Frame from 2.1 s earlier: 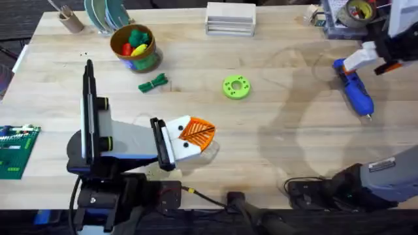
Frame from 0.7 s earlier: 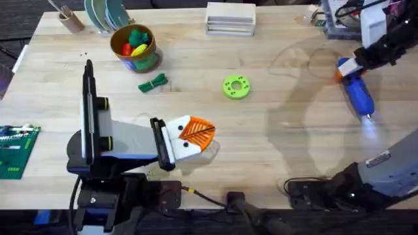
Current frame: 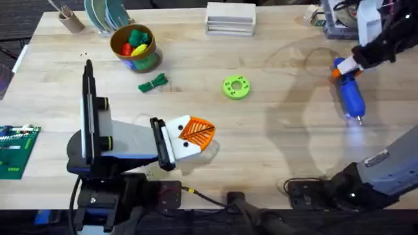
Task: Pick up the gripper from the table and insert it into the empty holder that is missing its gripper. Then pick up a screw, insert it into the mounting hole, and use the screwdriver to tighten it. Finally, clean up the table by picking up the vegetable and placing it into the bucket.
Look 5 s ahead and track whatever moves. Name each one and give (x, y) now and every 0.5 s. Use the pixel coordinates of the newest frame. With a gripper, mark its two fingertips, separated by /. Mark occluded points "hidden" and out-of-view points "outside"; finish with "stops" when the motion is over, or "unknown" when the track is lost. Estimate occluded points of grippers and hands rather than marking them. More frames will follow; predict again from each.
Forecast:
blue electric screwdriver: (349, 89) (365, 50) (390, 35) (372, 44) (284, 42) (243, 46) (202, 50) (161, 54) (162, 62) (162, 67) (160, 60)
right gripper: (332, 75)/(347, 74) (351, 33)/(364, 28) outside (368, 2)/(382, 0) (276, 18)/(287, 8) (229, 30)/(242, 14) (183, 41)/(197, 21) (136, 52)/(152, 27) (140, 64)/(154, 37) (141, 70)/(154, 43) (139, 64)/(153, 37)

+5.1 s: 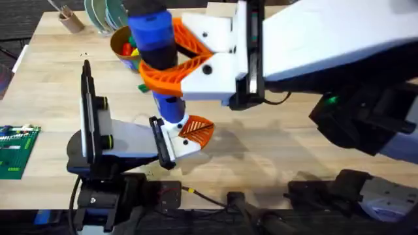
blue electric screwdriver: (159, 59) (201, 27) (274, 34) hidden hidden (268, 52) stops
left gripper: (214, 123)/(214, 126) (214, 123)/(214, 126) (214, 123)/(214, 126) (214, 123)/(214, 126) (214, 123)/(214, 126) (208, 112)/(220, 140) (195, 110)/(209, 124) (155, 91)/(188, 102) (116, 73)/(167, 80) (123, 71)/(167, 82) (135, 73)/(169, 88)
right gripper: (139, 63)/(153, 36) (182, 11)/(197, 0) (256, 31)/(265, 22) (253, 54)/(259, 39) (244, 66)/(257, 29) (236, 41)/(259, 8) (235, 28)/(260, 3) (234, 38)/(261, 11) (234, 48)/(261, 18) (234, 50)/(261, 20) (234, 52)/(261, 22)

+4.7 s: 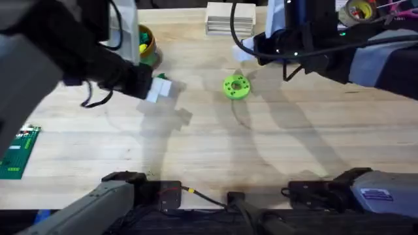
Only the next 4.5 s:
green toy bean bundle: (153, 83) (153, 83) hidden hidden hidden (155, 80) (135, 50) (115, 19) (117, 24) (125, 39)
left gripper: (131, 72)/(168, 85) (138, 74)/(170, 90) (144, 76)/(175, 98) (146, 76)/(173, 95) (152, 80)/(167, 91) (154, 78)/(160, 82) (134, 49)/(141, 53) (115, 20)/(122, 24) (116, 22)/(124, 25) (122, 31)/(131, 34)

